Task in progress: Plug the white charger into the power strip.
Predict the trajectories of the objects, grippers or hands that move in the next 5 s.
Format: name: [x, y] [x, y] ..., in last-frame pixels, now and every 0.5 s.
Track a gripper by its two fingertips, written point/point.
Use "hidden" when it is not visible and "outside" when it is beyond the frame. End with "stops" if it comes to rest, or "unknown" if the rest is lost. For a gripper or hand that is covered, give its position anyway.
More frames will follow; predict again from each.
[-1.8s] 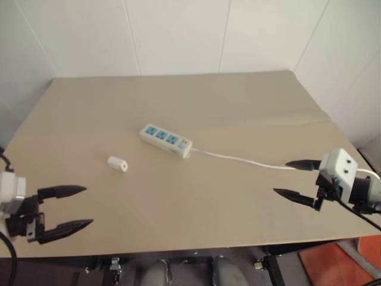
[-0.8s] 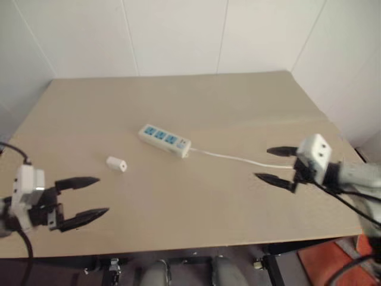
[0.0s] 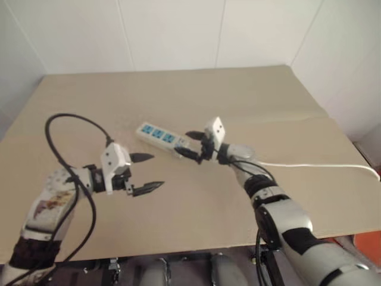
white power strip with blue sockets: [163, 139] [158, 139] [156, 140] [154, 141] [155, 143] [155, 143] [158, 157] [162, 176] [165, 181] stops
left gripper: [154, 156]/[165, 182] [154, 161]/[164, 188] [157, 165]/[166, 192] [160, 169]/[168, 195] [160, 171]/[169, 197] [159, 171]/[168, 197] [142, 168]/[151, 194] [131, 164]/[138, 191] [123, 164]/[127, 191] stops
right gripper: [185, 133]/[174, 148] [183, 138]/[171, 152] [184, 137]/[170, 149] [184, 136]/[170, 147] [180, 145]/[167, 161] [180, 147]/[168, 160] [187, 156]/[177, 172] [192, 167]/[187, 188] [194, 170]/[190, 192] [194, 170]/[190, 192] [191, 169]/[187, 191]

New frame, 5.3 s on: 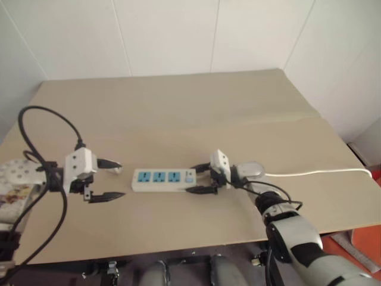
white charger: [111, 166] [111, 166] [110, 166] [110, 166] [110, 167] [115, 164] [138, 151] [161, 139] [170, 142] [168, 155] [166, 169]
left gripper: [122, 166]/[126, 194] [120, 160]/[118, 182] [116, 156]/[107, 171] [115, 158]/[108, 174] [115, 160]/[109, 178] [117, 160]/[117, 175] [142, 144]/[143, 157] [166, 127]/[168, 140] [174, 129]/[177, 139] [172, 143]/[175, 153] [170, 158]/[173, 166]

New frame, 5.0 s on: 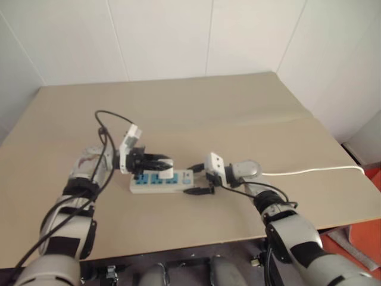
white power strip with blue sockets: [162, 182] [162, 182] [163, 182] [164, 182] [166, 182] [166, 183] [165, 184] [166, 185] [166, 185] [170, 183] [170, 182]
white charger: [166, 169] [170, 169] [173, 172] [173, 175] [174, 178] [175, 179] [173, 181] [174, 182] [175, 180] [179, 179] [180, 178]
left gripper: [170, 158]/[173, 166] [174, 158]/[177, 167] [177, 161]/[180, 170] [179, 165]/[180, 175] [180, 170]/[182, 179] [180, 170]/[182, 181] [173, 173]/[176, 187] [171, 171]/[169, 195] [154, 153]/[148, 182] [127, 158]/[124, 189] [122, 160]/[120, 191]
right gripper: [186, 169]/[183, 191] [187, 169]/[183, 191] [188, 170]/[184, 191] [189, 170]/[185, 192] [190, 171]/[186, 192] [191, 172]/[186, 193] [189, 172]/[185, 194] [190, 173]/[185, 195] [191, 173]/[188, 197] [223, 165]/[223, 191] [241, 159]/[240, 187]

